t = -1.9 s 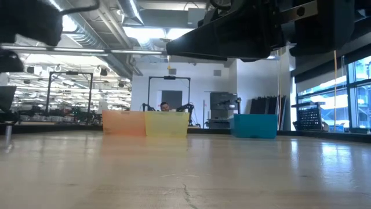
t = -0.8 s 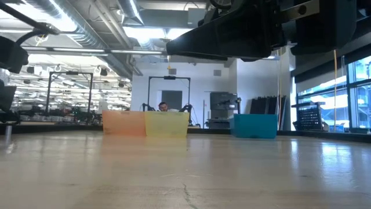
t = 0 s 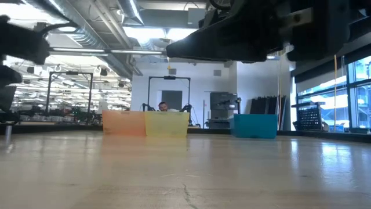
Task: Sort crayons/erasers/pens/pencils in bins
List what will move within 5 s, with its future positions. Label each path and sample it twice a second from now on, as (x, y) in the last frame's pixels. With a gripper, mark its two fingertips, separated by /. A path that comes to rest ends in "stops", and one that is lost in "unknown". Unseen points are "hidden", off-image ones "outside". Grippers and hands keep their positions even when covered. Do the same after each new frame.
robot's left gripper: outside outside outside outside outside outside (41, 137)/(33, 136) (92, 110)/(88, 103) (23, 126)/(19, 124) outside outside
robot's right gripper: (173, 49)/(166, 51) (172, 55)/(165, 54) (172, 55)/(166, 54) (171, 55)/(165, 54) (171, 54)/(165, 53) (169, 54)/(164, 55) (167, 57)/(163, 58) (167, 56)/(163, 58) (164, 47)/(161, 53) (165, 42)/(162, 49) (165, 41)/(162, 49)

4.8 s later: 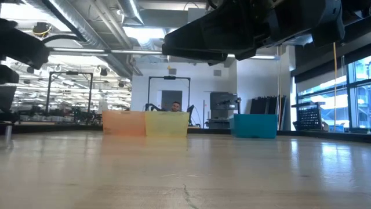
pink eraser: hidden hidden hidden hidden hidden (16, 132) (64, 104) (98, 95) (140, 102) (182, 109) hidden
robot's left gripper: outside outside outside outside outside (2, 136)/outside (76, 101)/(67, 93) (91, 96)/(84, 87) (103, 84)/(96, 74) (147, 93)/(145, 85) (170, 85)/(171, 81)
robot's right gripper: (165, 41)/(162, 49) (166, 44)/(163, 51) (166, 44)/(163, 51) (166, 45)/(163, 52) (163, 50)/(161, 55) (163, 50)/(161, 54) (145, 83)/(139, 70) (89, 107)/(89, 83) (94, 92)/(95, 86) (173, 120)/(172, 118) (236, 96)/(236, 96)

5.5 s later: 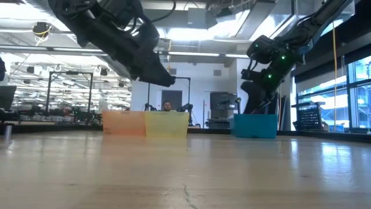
robot's left gripper: (170, 86)/(174, 83) (165, 74)/(169, 72) (161, 51)/(165, 48) (139, 26)/(140, 23) (117, 18)/(117, 16) (98, 12)/(98, 12) (99, 17)/(99, 17) (98, 20)/(98, 20) (98, 17)/(98, 17) (100, 27)/(100, 27) (101, 36)/(101, 36)
robot's right gripper: (244, 114)/(247, 113) (239, 101)/(244, 102) (235, 92)/(239, 95) (240, 18)/(239, 19) outside outside (304, 2)/(304, 2) outside outside outside (327, 10)/(326, 10)

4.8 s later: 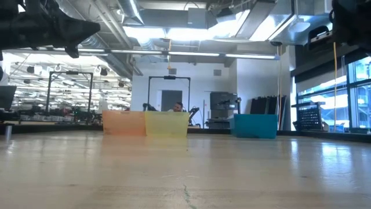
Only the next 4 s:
robot's left gripper: (100, 27)/(100, 27) (98, 52)/(98, 52) (96, 52)/(96, 52) stops
robot's right gripper: outside (304, 41)/(304, 41) stops

